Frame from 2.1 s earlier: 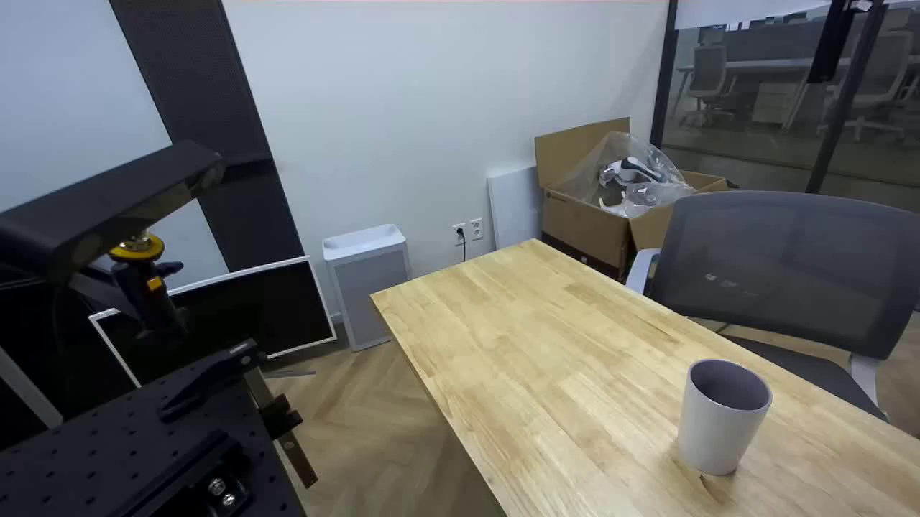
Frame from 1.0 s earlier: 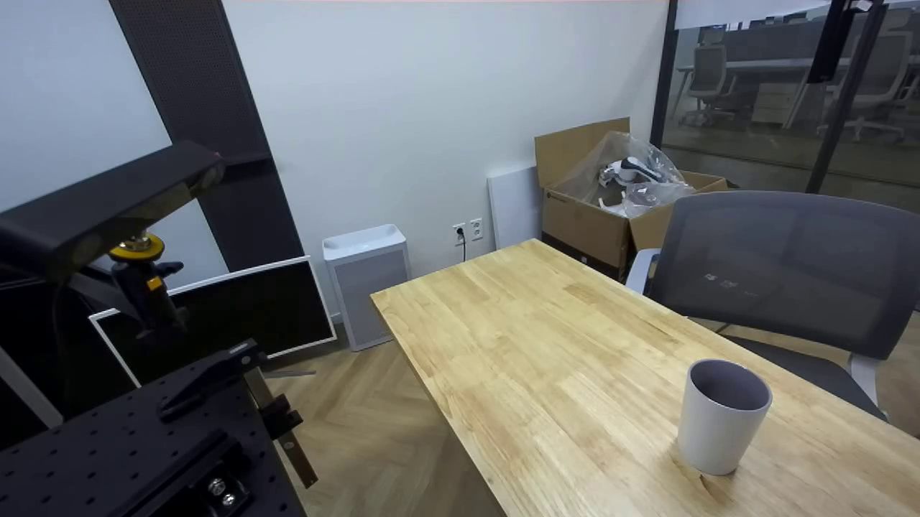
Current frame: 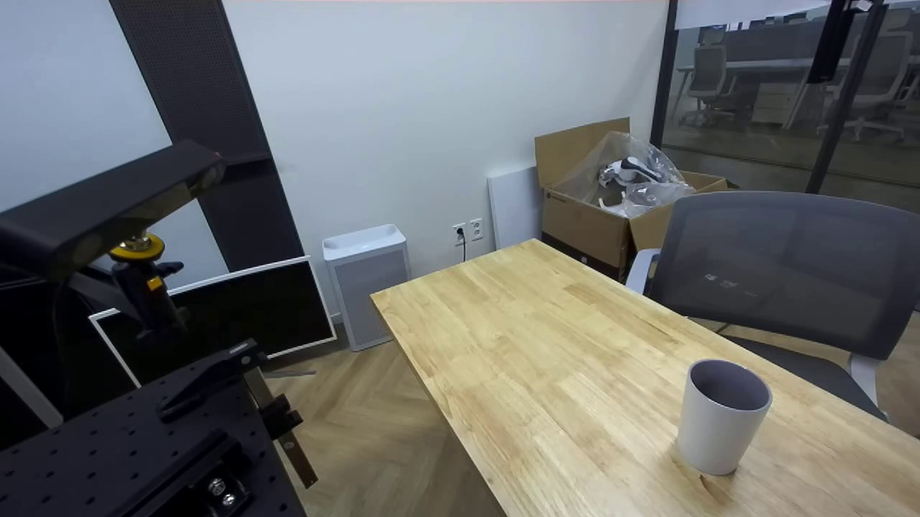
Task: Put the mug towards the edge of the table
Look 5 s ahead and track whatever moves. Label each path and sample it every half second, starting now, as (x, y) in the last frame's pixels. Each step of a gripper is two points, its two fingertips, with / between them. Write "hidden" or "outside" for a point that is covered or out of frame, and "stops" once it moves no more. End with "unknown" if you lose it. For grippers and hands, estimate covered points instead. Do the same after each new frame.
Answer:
black two-finger gripper: outside outside (739, 63)/(919, 82) (742, 76)/(919, 99) (746, 95)/(919, 123) (766, 144)/(919, 184) (787, 197)/(911, 243) (767, 224)/(877, 265) (761, 242)/(865, 284) (778, 274)/(889, 327) (783, 301)/(898, 362)

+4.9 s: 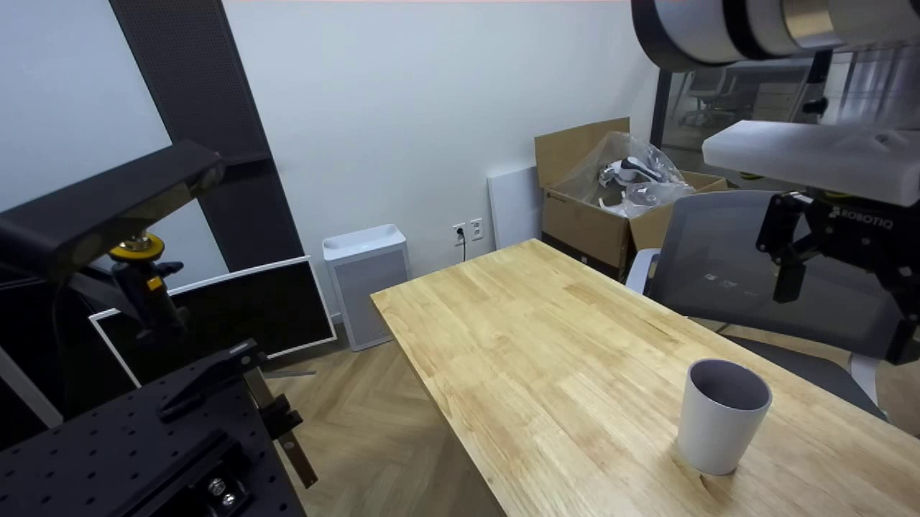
black two-finger gripper: (783, 300)/(898, 362) (782, 302)/(896, 364) (772, 328)/(883, 395) (762, 354)/(864, 425) (754, 368)/(846, 441) (748, 376)/(834, 445) (744, 386)/(828, 454) (732, 394)/(812, 460) (723, 399)/(800, 463) (717, 408)/(783, 467) (730, 430)/(760, 463)

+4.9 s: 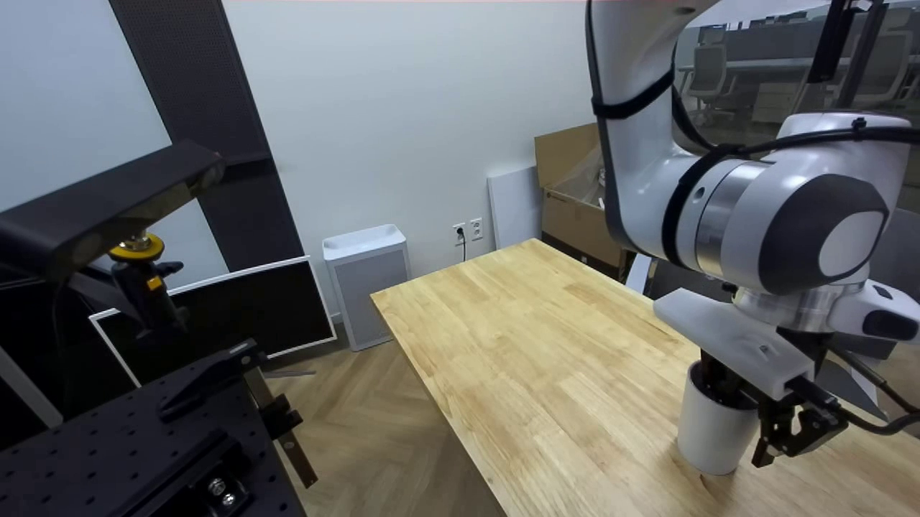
white mug: (723, 416) (725, 424) (734, 431) (747, 424) (763, 411) (747, 403) (717, 404) (693, 418) (674, 439) (663, 453) (657, 464)
black two-finger gripper: (729, 428)/(760, 464) (740, 441)/(757, 458) (755, 449)/(763, 456) (768, 437)/(777, 443) (788, 424)/(796, 430) (771, 415)/(780, 421) (739, 414)/(748, 421) (715, 432)/(723, 440) (697, 455)/(705, 463) (684, 468)/(693, 477) (677, 477)/(685, 486)

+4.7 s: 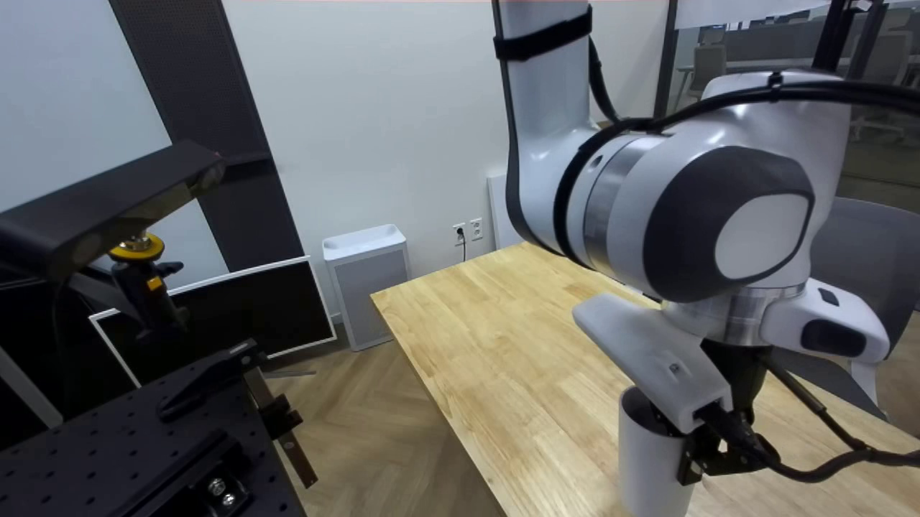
white mug: (658, 458) (657, 469) (653, 483) (651, 491) stops
black two-finger gripper: (678, 474)/(687, 483) (675, 480)/(683, 489) (671, 495)/(678, 504) (670, 509)/(677, 516) (671, 511)/(678, 516) (668, 506)/(686, 516) (658, 480)/(716, 516) (661, 458)/(739, 516) (672, 444)/(752, 516) (688, 414)/(773, 495) (702, 382)/(793, 457)

